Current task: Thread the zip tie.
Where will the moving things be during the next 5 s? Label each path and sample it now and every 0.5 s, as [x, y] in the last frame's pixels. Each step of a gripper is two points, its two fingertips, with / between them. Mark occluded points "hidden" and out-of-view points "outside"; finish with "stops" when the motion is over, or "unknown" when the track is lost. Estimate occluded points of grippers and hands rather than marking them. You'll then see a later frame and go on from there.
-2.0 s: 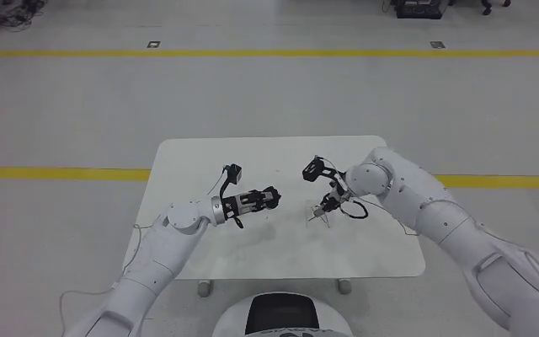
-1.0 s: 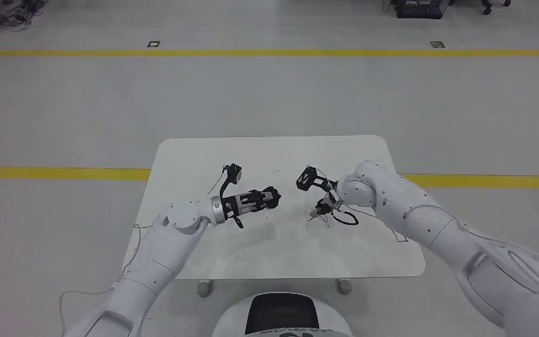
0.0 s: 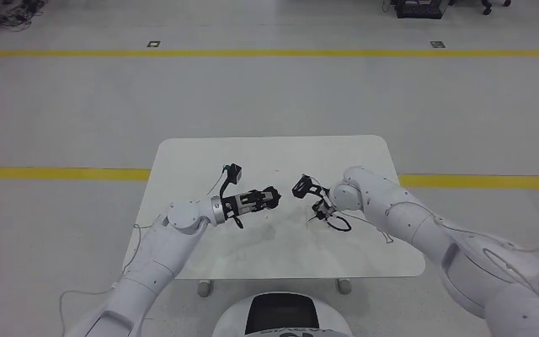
robot's right gripper: [317, 214]/[317, 214] [317, 219]/[317, 218] [316, 224]/[316, 223] [311, 229]/[311, 229] [310, 229]/[315, 221] [313, 231]/[320, 219] [315, 229]/[320, 220] [315, 227]/[319, 220] [314, 228]/[320, 218] [314, 226]/[318, 220] [310, 226]/[314, 218]

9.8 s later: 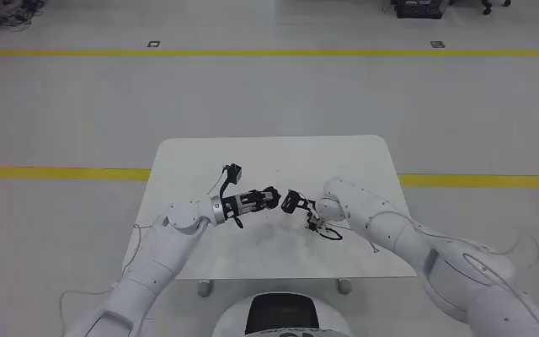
black zip tie: [316, 222] [316, 222] [316, 222] [316, 222] [316, 222] [314, 220] [312, 219] [313, 219] [316, 222] [325, 234] [330, 242]
robot's right gripper: [309, 228]/[314, 218] [312, 225]/[315, 219] [314, 226]/[318, 220] [315, 225]/[318, 221] [316, 224]/[317, 223] [316, 220]/[317, 219] [312, 218]/[312, 217] [312, 219]/[313, 219] [311, 221]/[311, 220] [330, 238]/[330, 237] [328, 241]/[328, 241]

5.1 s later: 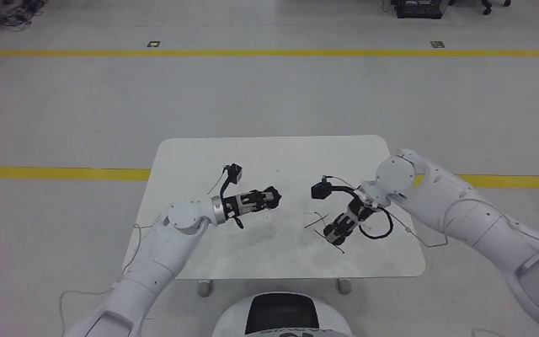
black zip tie: [330, 242] [330, 255] [327, 255] [319, 250] [314, 247] stops
robot's left gripper: [279, 195]/[279, 195] [280, 217]/[280, 217] [284, 222]/[284, 222] [290, 223]/[291, 223] [290, 218]/[291, 218] [291, 221]/[291, 221] [293, 227]/[293, 227] stops
robot's right gripper: [328, 242]/[328, 242] [329, 256]/[329, 256] [326, 256]/[326, 256] [315, 245]/[315, 245] [312, 247]/[313, 247] stops

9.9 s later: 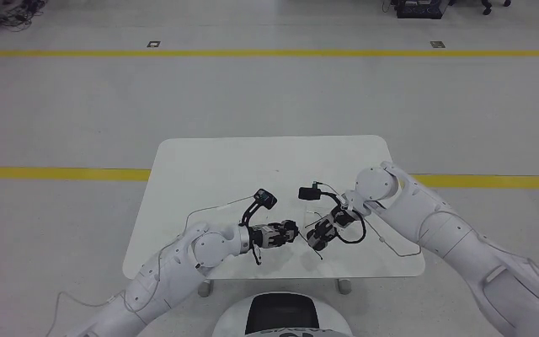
black zip tie: [310, 245] [310, 245] [310, 245] [310, 245] [310, 246] [310, 246] [310, 246] [310, 246] [309, 246] [307, 243] [302, 235]
robot's right gripper: [309, 246]/[310, 246] [309, 245]/[310, 245] [309, 245]/[309, 245] [309, 246]/[309, 246] [310, 246]/[310, 246] [310, 246]/[310, 246] [309, 247]/[309, 247] [308, 247]/[309, 247] [307, 246]/[308, 246] [307, 246]/[307, 246] [298, 236]/[322, 233]

